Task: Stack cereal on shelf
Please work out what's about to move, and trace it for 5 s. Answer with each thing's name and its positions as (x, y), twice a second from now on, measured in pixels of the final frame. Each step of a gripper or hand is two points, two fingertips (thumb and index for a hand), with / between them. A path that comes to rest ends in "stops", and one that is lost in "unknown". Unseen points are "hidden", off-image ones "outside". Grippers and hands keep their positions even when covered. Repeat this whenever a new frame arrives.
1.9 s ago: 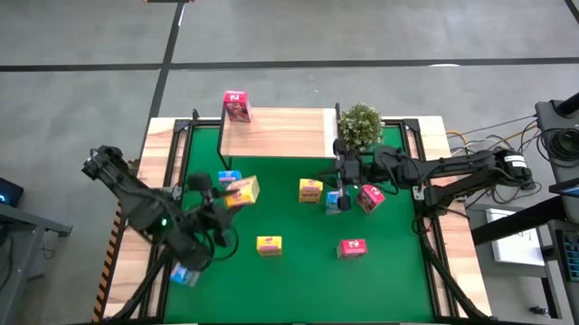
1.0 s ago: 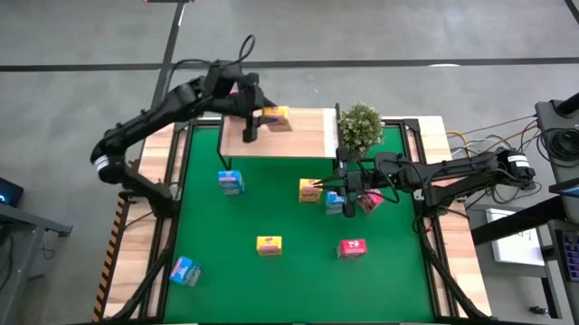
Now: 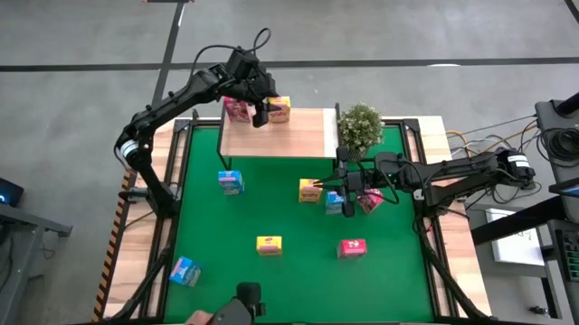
hand on the left: (215, 316)/(223, 320) (216, 312)/(224, 317) (215, 311)/(224, 316) (204, 320)/(216, 323) outside outside outside outside outside outside outside
robot's left gripper: (278, 99)/(279, 108) (280, 99)/(281, 108) (279, 97)/(280, 110) (275, 88)/(276, 102) (279, 127)/(277, 141) (274, 164)/(274, 180) (267, 190)/(266, 206) stops
robot's right gripper: (313, 185)/(313, 184) (313, 185)/(313, 184) (313, 185)/(313, 184) (313, 185)/(313, 184) (313, 185)/(313, 185) (313, 185)/(313, 185) (319, 187)/(319, 187) (340, 200)/(340, 195) (338, 212)/(337, 194) (338, 204)/(339, 187) (338, 205)/(340, 189)

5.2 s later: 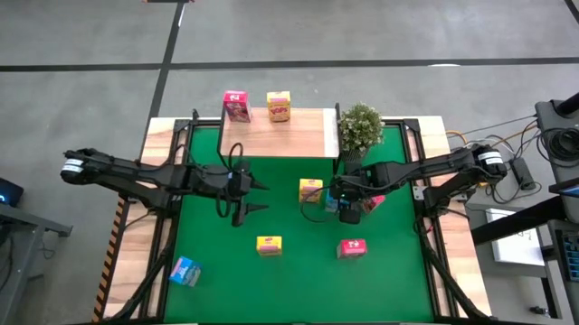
blue cereal box: (336, 201) (334, 200) (333, 198) (330, 184) (324, 150) (319, 115) (316, 107) stops
hand on the right: outside outside outside outside outside (377, 323)/(383, 312) (376, 319)/(382, 305) (371, 315)/(374, 297) (369, 314)/(371, 296) (368, 315)/(370, 297) outside
robot's left gripper: (269, 190)/(268, 206) (269, 190)/(268, 206) (260, 181)/(259, 199) (251, 170)/(250, 188) (249, 168)/(248, 186) (249, 168)/(248, 187) (249, 163)/(249, 181) (249, 163)/(249, 182) (249, 163)/(249, 182) (249, 163)/(249, 182) (245, 148)/(251, 163)
robot's right gripper: (338, 206)/(339, 189) (337, 203)/(338, 192) (335, 201)/(336, 193) (332, 183)/(333, 174) (317, 136)/(317, 128) (319, 109)/(319, 102) (317, 106)/(317, 99) (316, 105)/(316, 96) (313, 105)/(313, 95) (311, 104)/(311, 94) (313, 112)/(314, 102)

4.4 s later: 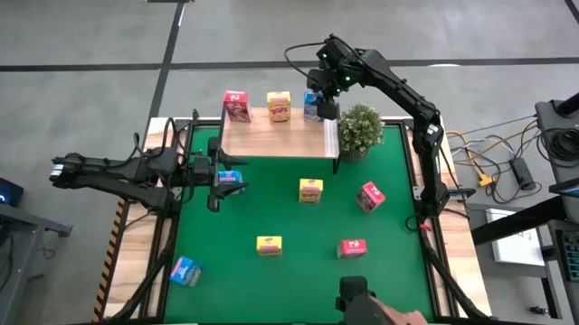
robot's left gripper: (249, 163)/(249, 182) (247, 151)/(251, 168) (248, 160)/(253, 175) (239, 183)/(241, 198) (232, 178)/(234, 193) (230, 177)/(232, 192) (231, 172)/(233, 188) (230, 169)/(233, 185) (234, 171)/(237, 188) (233, 168)/(236, 184) (237, 174)/(240, 190)
robot's right gripper: (311, 105)/(312, 94) (312, 106)/(313, 95) (316, 153)/(316, 148) (310, 190)/(310, 190) (309, 198)/(309, 198) stops

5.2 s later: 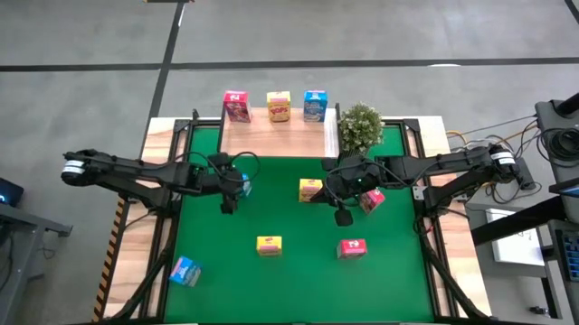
yellow cereal box: (310, 190) (310, 190) (310, 190) (310, 190) (310, 192) (305, 192) (295, 165) (283, 131) (279, 125) stops
robot's left gripper: (239, 173)/(242, 190) (243, 175)/(246, 192) (251, 185)/(253, 203) (252, 186)/(254, 204) (253, 186)/(254, 204) (252, 184)/(253, 202) (252, 182)/(253, 200) (249, 177)/(251, 195) stops
robot's right gripper: (310, 202)/(310, 202) (310, 192)/(310, 190) (310, 194)/(312, 180) (311, 193)/(314, 179) (311, 194)/(312, 184) (308, 195)/(309, 187) (294, 151)/(296, 142) (282, 126)/(282, 117) (280, 125)/(281, 115) (280, 125)/(280, 113) (300, 127)/(301, 119)

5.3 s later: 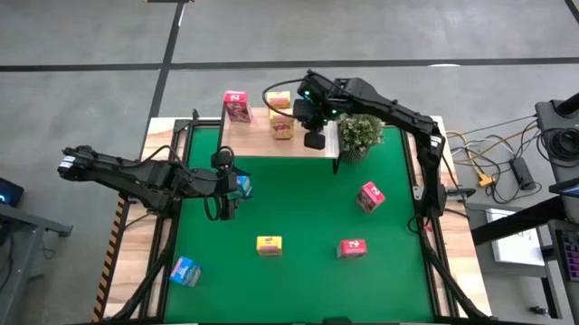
robot's left gripper: (251, 175)/(253, 194) (251, 175)/(253, 194) (251, 175)/(253, 195) (251, 175)/(253, 195) (252, 180)/(254, 199) (247, 206)/(246, 226) (245, 221)/(243, 242) (247, 224)/(244, 245) stops
robot's right gripper: (302, 126)/(302, 126) (297, 123)/(297, 123) (293, 123)/(293, 123) (291, 121)/(291, 121) (298, 141)/(298, 141) (283, 210)/(283, 210) (279, 245)/(279, 245) (276, 253)/(275, 239) (274, 251)/(275, 232) (274, 254)/(274, 237) (272, 252)/(272, 240)

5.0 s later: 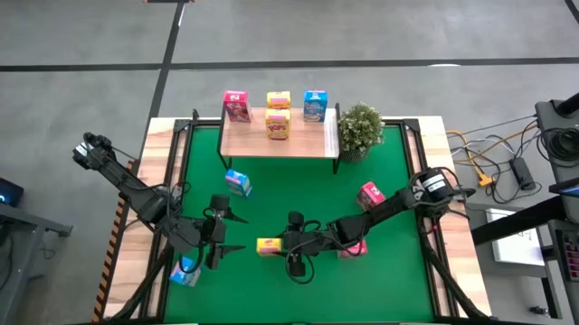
yellow cereal box: (269, 246) (272, 232) (280, 195) (280, 157) (274, 143) (274, 140) stops
robot's left gripper: (249, 224)/(245, 246) (249, 224)/(245, 245) (252, 211)/(251, 232) (258, 186)/(258, 205) (257, 165)/(260, 183) (257, 163)/(260, 182) (255, 154)/(259, 172) (258, 144)/(261, 156) (259, 139)/(259, 139) (263, 139)/(263, 139) (265, 142)/(265, 142)
robot's right gripper: (272, 252)/(272, 240) (273, 246)/(273, 236) (284, 196)/(285, 186) (283, 156)/(284, 146) (277, 145)/(277, 136) (277, 142)/(278, 132) (280, 141)/(280, 128) (286, 136)/(287, 122) (287, 149)/(287, 146) stops

